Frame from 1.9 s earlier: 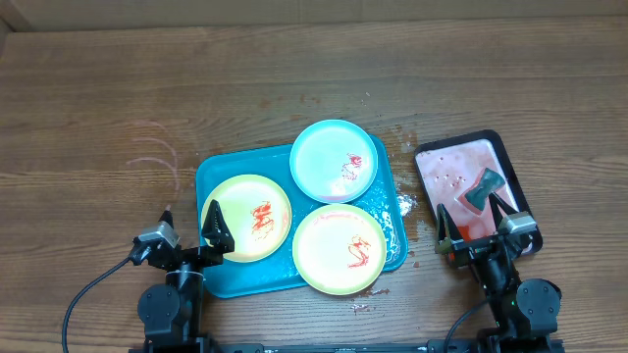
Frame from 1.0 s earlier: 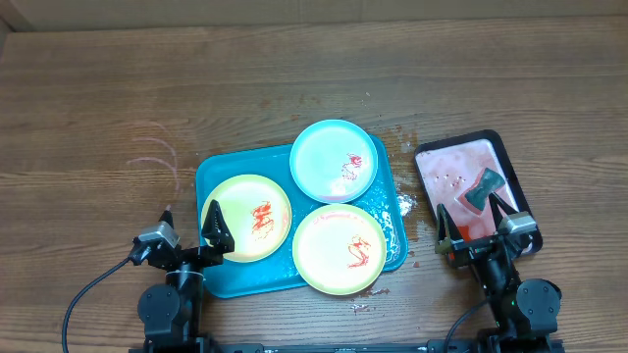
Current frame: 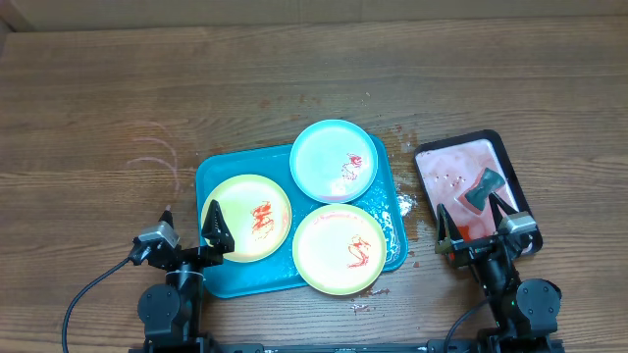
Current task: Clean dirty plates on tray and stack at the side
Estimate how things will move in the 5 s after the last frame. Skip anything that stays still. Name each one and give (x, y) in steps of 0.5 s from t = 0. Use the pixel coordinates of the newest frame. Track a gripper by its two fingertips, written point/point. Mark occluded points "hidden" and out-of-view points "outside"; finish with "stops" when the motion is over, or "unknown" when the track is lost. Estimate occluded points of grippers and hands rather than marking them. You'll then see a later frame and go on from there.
robot's left gripper: (170, 213)/(214, 202) (170, 213)/(214, 203) (170, 213)/(214, 202) (170, 213)/(214, 202) (170, 213)/(214, 202) (170, 213)/(214, 202) (192, 205)/(237, 208) (179, 191)/(225, 178) (176, 182)/(223, 169) (185, 188)/(230, 179) (190, 189)/(234, 180)
robot's right gripper: (439, 205)/(488, 194) (453, 199)/(504, 195) (455, 197)/(508, 194) (448, 186)/(501, 189) (427, 216)/(474, 223) (417, 206)/(462, 215) (414, 205)/(458, 214) (413, 207)/(457, 216) (414, 213)/(458, 223) (416, 223)/(461, 234) (411, 224)/(455, 238)

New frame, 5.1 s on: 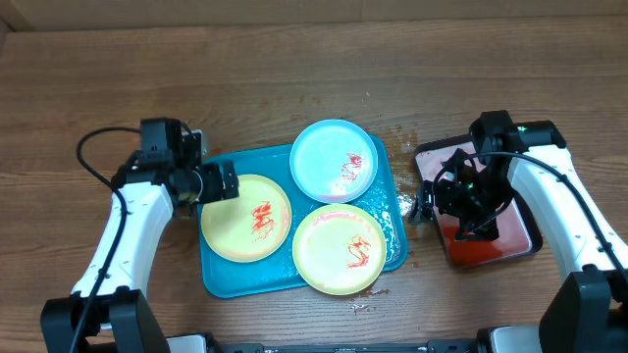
yellow plate: (246, 218) (246, 218) (246, 218) (247, 218) (249, 216) (254, 203) (255, 199) (255, 199) (255, 199) (259, 196) (263, 194)
robot's left gripper: (194, 193)/(238, 183) (195, 204)/(230, 195) (187, 214)/(217, 204) (194, 219)/(217, 211) (206, 215)/(213, 212) (206, 215)/(218, 211) (194, 216)/(234, 203) (201, 208)/(224, 201) (204, 205)/(226, 198) (221, 203)/(222, 203) (223, 205)/(224, 205)

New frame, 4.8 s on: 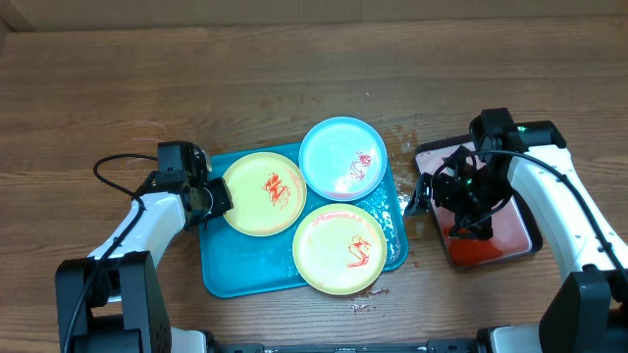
pink and green sponge: hidden (480, 191) (479, 191) (478, 190) (473, 183) (464, 172) (464, 173) (464, 177) (479, 152) (509, 125) (536, 114)
robot's right gripper: (406, 216)/(448, 235) (442, 207)/(489, 232) (477, 183)/(500, 203) (472, 190)/(480, 197) (472, 191)/(473, 191) (458, 174)/(458, 174) (458, 176)/(458, 176) (457, 181)/(458, 181) (471, 167)/(471, 167) (518, 130)/(518, 130) (534, 135)/(534, 135)

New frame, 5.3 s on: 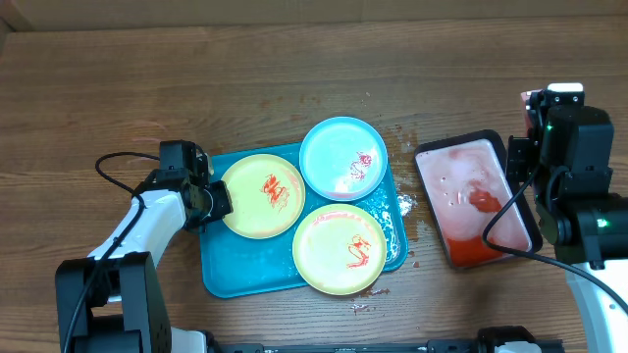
pink and green sponge: (534, 114) (520, 133) (505, 153) (440, 183) (360, 193) (281, 203) (261, 208) (256, 211) (247, 199) (270, 171) (289, 176)
robot's right gripper: (536, 135)/(536, 135) (539, 135)/(539, 135) (506, 170)/(506, 170) (432, 177)/(432, 177) (304, 195)/(304, 195) (275, 219)/(275, 219) (294, 191)/(294, 191) (275, 219)/(276, 219) (258, 212)/(258, 212) (283, 175)/(283, 175) (300, 189)/(300, 189)

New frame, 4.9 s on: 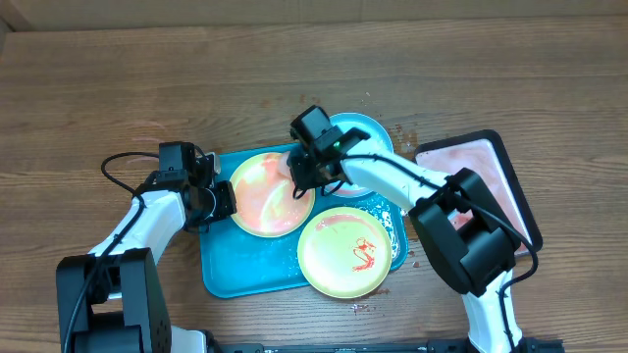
yellow plate: (272, 194) (272, 199) (273, 198) (274, 199) (274, 200) (274, 200) (274, 199) (275, 198) (276, 200) (277, 207) (277, 210)
pink and green sponge: (292, 167) (277, 212) (269, 182) (275, 172) hidden hidden hidden hidden (274, 171) (297, 189) (277, 206)
robot's right gripper: (303, 180)/(303, 180) (275, 225)/(275, 225) (271, 185)/(271, 185) (294, 179)/(294, 179) (294, 179)/(294, 179) (281, 167)/(281, 167) (259, 185)/(259, 185) (265, 173)/(265, 173) (296, 166)/(296, 166) (314, 198)/(314, 198) (290, 223)/(290, 223)

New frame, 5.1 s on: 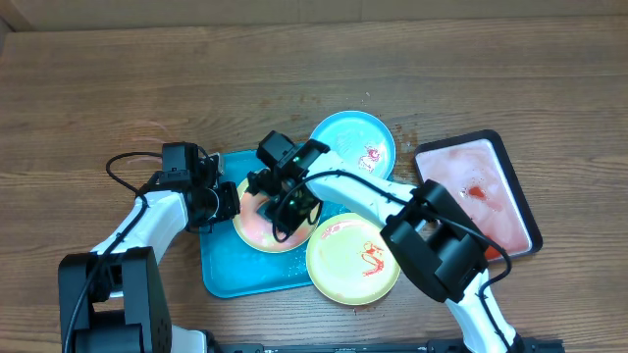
yellow plate: (277, 210) (275, 194) (275, 194) (268, 184) (256, 168) (256, 173) (265, 191) (276, 175) (322, 176) (374, 177) (428, 151)
pink and green sponge: (271, 210) (268, 188) (290, 167) hidden hidden hidden (481, 137) (468, 138) (448, 92) (519, 108) (556, 140)
robot's left gripper: (236, 206)/(236, 206) (235, 206)/(235, 206) (235, 205)/(235, 205) (235, 204)/(235, 204) (227, 192)/(227, 192) (192, 180)/(193, 180) (219, 189)/(219, 189) (229, 173)/(229, 173) (274, 170)/(274, 170) (330, 162)/(330, 162) (397, 136)/(398, 136)
robot's right gripper: (281, 228)/(281, 228) (280, 206)/(280, 206) (301, 185)/(301, 185) (299, 150)/(299, 150) (363, 163)/(364, 163) (395, 148)/(396, 148) (487, 137)/(487, 137) (471, 137)/(472, 137) (457, 111)/(457, 111) (524, 137)/(524, 137) (557, 174)/(557, 174)

